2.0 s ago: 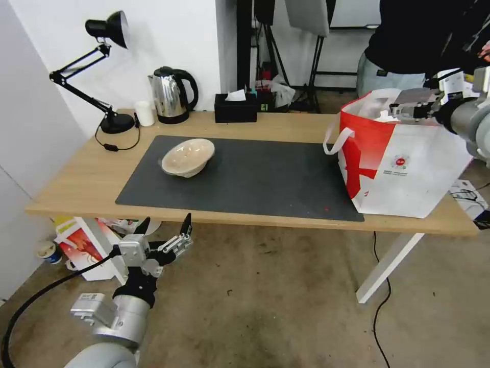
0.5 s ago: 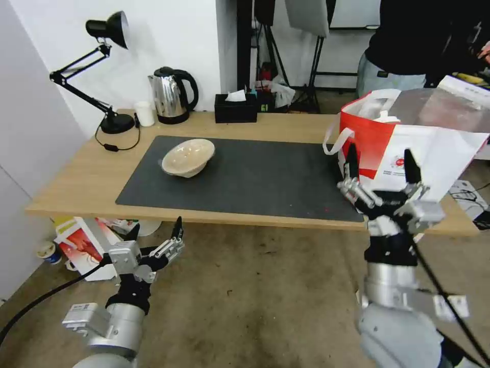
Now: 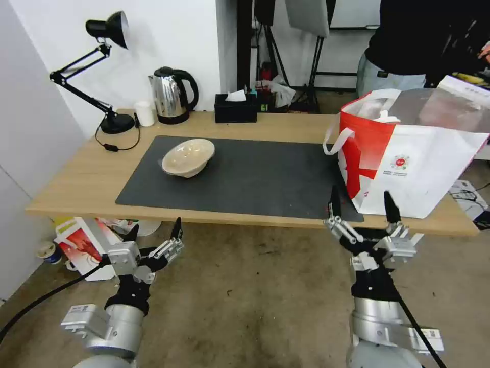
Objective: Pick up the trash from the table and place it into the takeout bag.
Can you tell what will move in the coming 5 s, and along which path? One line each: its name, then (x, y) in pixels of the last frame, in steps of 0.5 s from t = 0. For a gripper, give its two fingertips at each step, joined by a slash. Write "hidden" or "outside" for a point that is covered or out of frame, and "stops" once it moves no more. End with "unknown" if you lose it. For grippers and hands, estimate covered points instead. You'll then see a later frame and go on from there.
robot's left gripper: (140, 227)/(179, 220) (140, 227)/(179, 220) (140, 227)/(179, 220) (140, 227)/(179, 220) (135, 223)/(175, 215) (114, 191)/(140, 170) (139, 182)/(150, 153) (156, 180)/(165, 150) (159, 183)/(168, 155) (166, 185)/(175, 158) (174, 181)/(183, 155)
robot's right gripper: (387, 186)/(337, 182) (373, 226)/(328, 218) (370, 232)/(325, 225) (364, 240)/(321, 233) stops

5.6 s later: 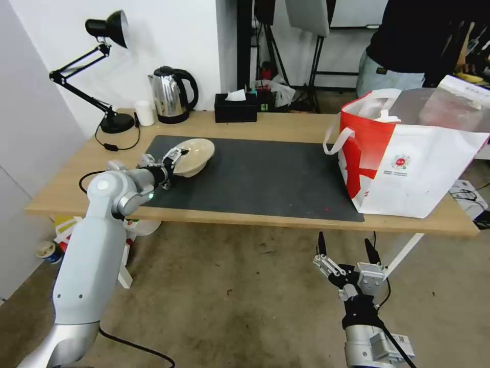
beige plastic bowl: (188, 157) (192, 157) (196, 156) (200, 156) (200, 140) (213, 94) (245, 71) (279, 73) (321, 65) (363, 56) (387, 72)
robot's left gripper: (180, 177)/(189, 152) (181, 176)/(189, 153) (185, 168)/(188, 159) (185, 165)/(185, 164) (182, 157)/(182, 157) (194, 102)/(195, 102) (220, 82)/(220, 82) (257, 82)/(257, 81) (299, 64)/(299, 64) (333, 57)/(333, 57) (358, 74)/(359, 73)

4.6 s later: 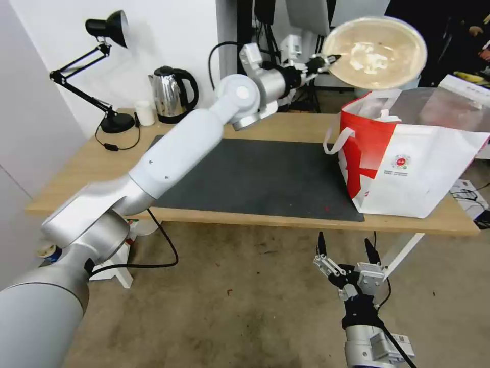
beige plastic bowl: (374, 54) (389, 78) (394, 100) (391, 106) (384, 123) hidden hidden hidden hidden hidden hidden
robot's left gripper: (342, 60)/(343, 60) (362, 77)/(363, 77) (365, 96)/(365, 96) (362, 105)/(362, 105) (359, 98)/(370, 98) (350, 95)/(378, 96) (302, 58)/(334, 55) (203, 74)/(231, 77) (160, 116)/(193, 124) (125, 161)/(166, 164) (134, 204)/(176, 205)

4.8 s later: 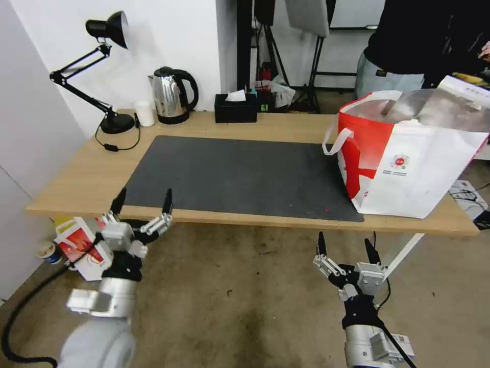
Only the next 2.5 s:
robot's left gripper: (126, 187)/(168, 188) (141, 220)/(181, 220) (147, 233)/(186, 234) stops

